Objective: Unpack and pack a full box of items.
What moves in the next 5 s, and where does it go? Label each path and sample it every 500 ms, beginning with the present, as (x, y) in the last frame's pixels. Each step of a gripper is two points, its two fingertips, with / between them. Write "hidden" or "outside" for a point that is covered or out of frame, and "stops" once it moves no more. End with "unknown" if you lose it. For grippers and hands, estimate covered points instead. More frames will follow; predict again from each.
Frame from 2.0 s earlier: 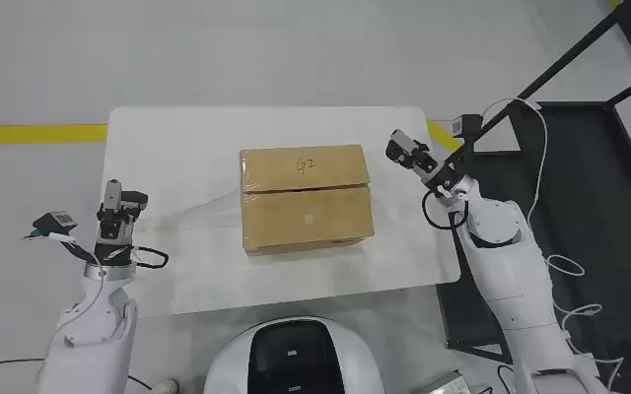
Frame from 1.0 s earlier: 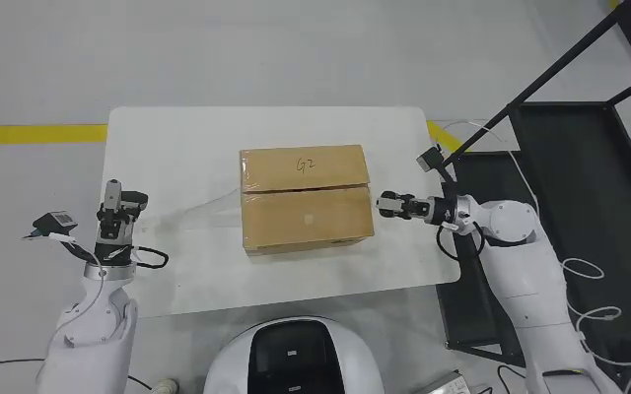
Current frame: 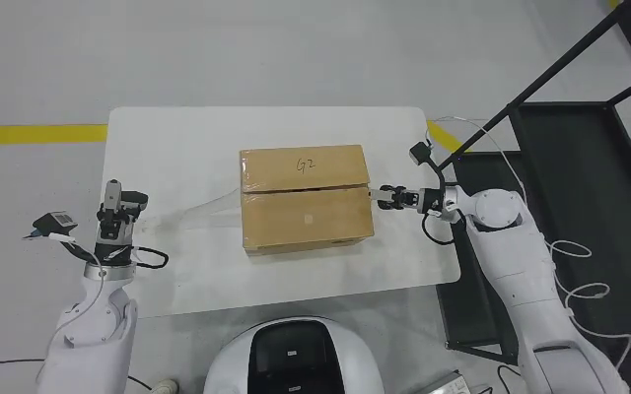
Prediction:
robot's left gripper: (135, 187)/(113, 184) (135, 187)/(113, 184) (135, 187)/(113, 184) (135, 187)/(113, 184) (135, 187)/(113, 184) (135, 187)/(113, 184) (135, 187)/(113, 184) (135, 187)/(113, 184) (178, 179)/(165, 183) (238, 198)/(229, 199) (238, 198)/(229, 199)
robot's right gripper: (370, 194)/(376, 195) (362, 192)/(364, 194) (364, 199)/(357, 201) (362, 240)/(351, 235) (347, 291)/(346, 278) (346, 294)/(351, 275) (349, 267)/(353, 254) (357, 265)/(345, 255) (408, 226)/(385, 236) (416, 220)/(389, 233) (416, 220)/(389, 233)

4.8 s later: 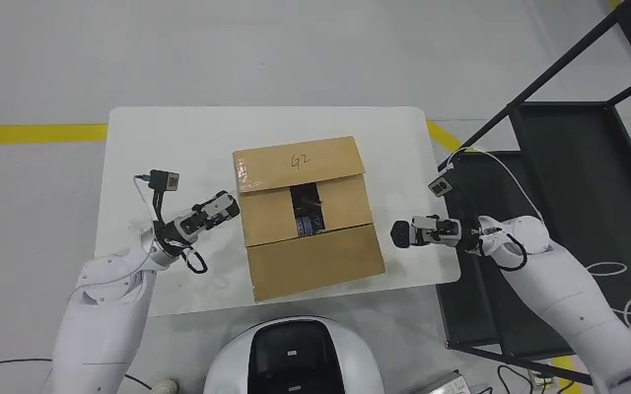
robot's left gripper: (238, 198)/(228, 199) (252, 205)/(253, 202) (247, 189)/(244, 177) (249, 148)/(234, 128) (253, 121)/(248, 90) (239, 135)/(257, 108) (222, 121)/(238, 98) (212, 149)/(205, 139) (205, 192)/(190, 196) (189, 191)/(166, 196) (202, 197)/(186, 200)
robot's right gripper: (416, 220)/(389, 233) (416, 220)/(389, 233) (416, 220)/(389, 233) (416, 220)/(389, 233) (416, 220)/(389, 233) (416, 220)/(389, 233) (416, 220)/(389, 233) (354, 224)/(360, 236) (327, 208)/(341, 217) (324, 212)/(338, 219) (300, 218)/(321, 221)

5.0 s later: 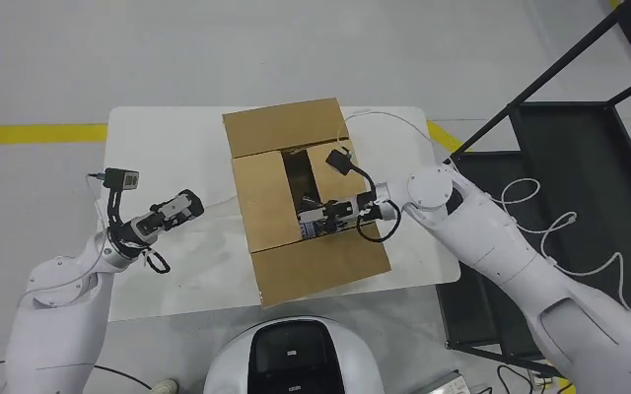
robot's left gripper: (202, 197)/(186, 200) (193, 197)/(179, 198) (175, 185)/(157, 187) (157, 182)/(133, 190) (195, 191)/(186, 185) (198, 203)/(200, 190) (200, 187)/(200, 179) (235, 177)/(245, 184) (297, 170)/(321, 176) (318, 160)/(352, 165) (308, 173)/(340, 169)
robot's right gripper: (300, 218)/(321, 221) (277, 220)/(302, 222) (263, 223)/(273, 225) (208, 262)/(231, 253) (222, 237)/(241, 234) (299, 200)/(298, 201) (330, 205)/(322, 207) (346, 201)/(338, 206) (368, 200)/(354, 205) (364, 203)/(351, 208) (363, 203)/(351, 210)

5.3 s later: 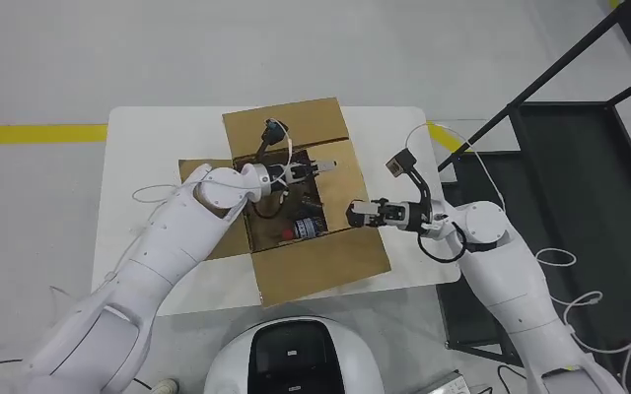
brown cardboard box: (304, 200) (307, 198) (314, 198) (314, 198) (314, 198) (310, 199) (293, 206) (283, 208) stops
spray can with red cap: (318, 226) (319, 225) (332, 222) (332, 222) (332, 222) (328, 224) (309, 233) (298, 236) stops
shiny metal cylinder: (313, 205) (315, 202) (323, 199) (323, 199) (323, 199) (320, 201) (306, 210) (296, 213) stops
dark metal ring: (302, 218) (304, 215) (314, 216) (314, 216) (314, 216) (310, 217) (292, 225) (281, 227) stops
robot's left gripper: (305, 172)/(335, 163) (326, 152)/(348, 139) (341, 151)/(357, 136) (316, 147)/(323, 137) (271, 179)/(270, 183) (248, 192)/(245, 202) (209, 184)/(203, 194) (190, 181)/(185, 190) (172, 185)/(165, 185) (166, 181)/(156, 177) (137, 171)/(114, 160)
robot's right gripper: (355, 206)/(345, 212) (329, 228)/(327, 230) (342, 202)/(346, 212) (397, 167)/(386, 182) (391, 150)/(393, 171) (366, 166)/(378, 184) (348, 186)/(362, 201) (338, 184)/(355, 196) (302, 209)/(336, 186) (288, 214)/(322, 187) (288, 214)/(322, 187)

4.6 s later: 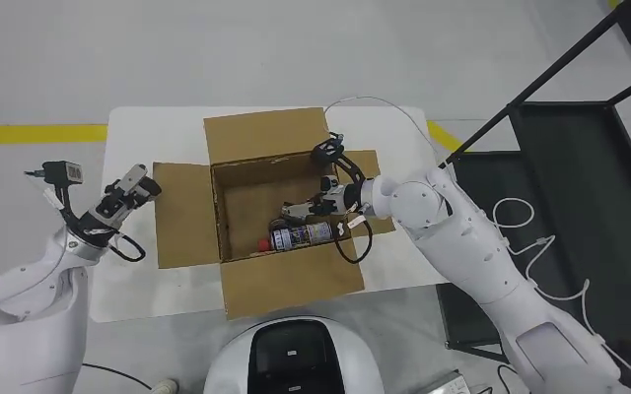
robot's left gripper: (156, 177)/(142, 169) (137, 171)/(114, 160) stops
robot's right gripper: (288, 214)/(322, 187) (288, 214)/(322, 187) (288, 214)/(322, 187) (288, 214)/(322, 187) (288, 214)/(322, 187) (288, 214)/(322, 187) (288, 214)/(322, 187) (288, 214)/(322, 187) (288, 235)/(304, 186) (288, 227)/(303, 179) (284, 234)/(299, 186)

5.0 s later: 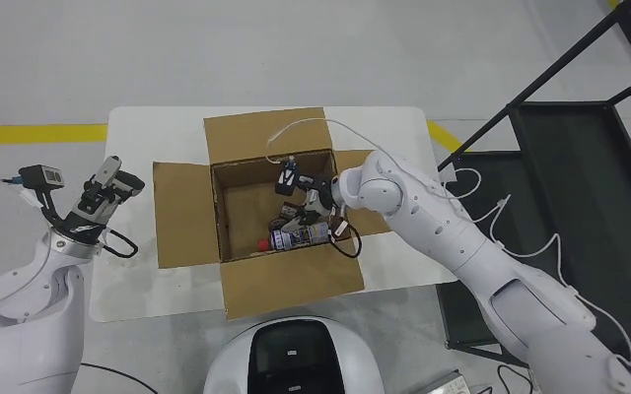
shiny metal cylinder: (294, 213) (293, 213) (293, 213) (293, 213) (291, 208) (292, 207) (297, 209) (301, 211) (303, 211) (299, 205) (288, 200)
robot's right gripper: (284, 234)/(299, 186) (279, 228)/(297, 184) (286, 226)/(301, 191) (289, 227)/(300, 201) (291, 219)/(296, 207) (282, 214)/(287, 201) (297, 215)/(304, 203) (298, 223)/(309, 205) (297, 227)/(308, 207) (296, 219)/(304, 206) (281, 214)/(287, 199)

